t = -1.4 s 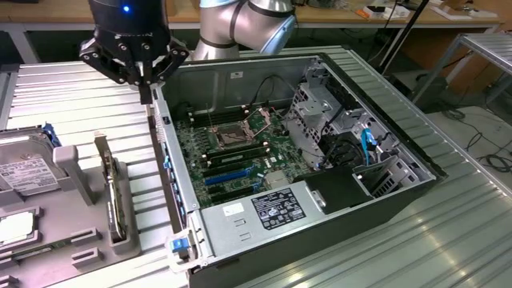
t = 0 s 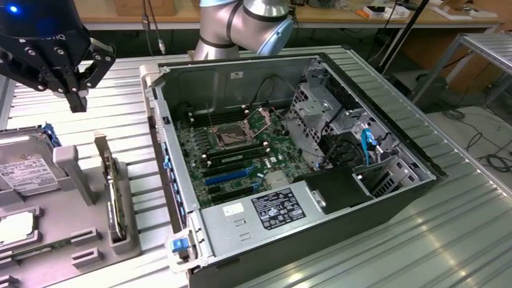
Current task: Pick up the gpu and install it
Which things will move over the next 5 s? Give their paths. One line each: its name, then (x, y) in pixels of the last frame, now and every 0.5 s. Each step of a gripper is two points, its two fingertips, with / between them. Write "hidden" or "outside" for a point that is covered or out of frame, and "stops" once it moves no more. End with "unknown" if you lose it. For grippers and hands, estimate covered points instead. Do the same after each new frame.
graphics card: (114, 195) (114, 195) (114, 195) (114, 195) (114, 195) (114, 195) (114, 195) (114, 195) (113, 195) (108, 190) (104, 185)
gripper: (80, 107)/(79, 107) (83, 107)/(77, 108) (94, 117)/(66, 120) (96, 137)/(67, 141) (98, 144)/(70, 148) (105, 160)/(79, 164) (112, 179)/(87, 183) (122, 195)/(100, 200) (121, 206)/(108, 209) (121, 206)/(109, 209) (113, 191)/(100, 193)

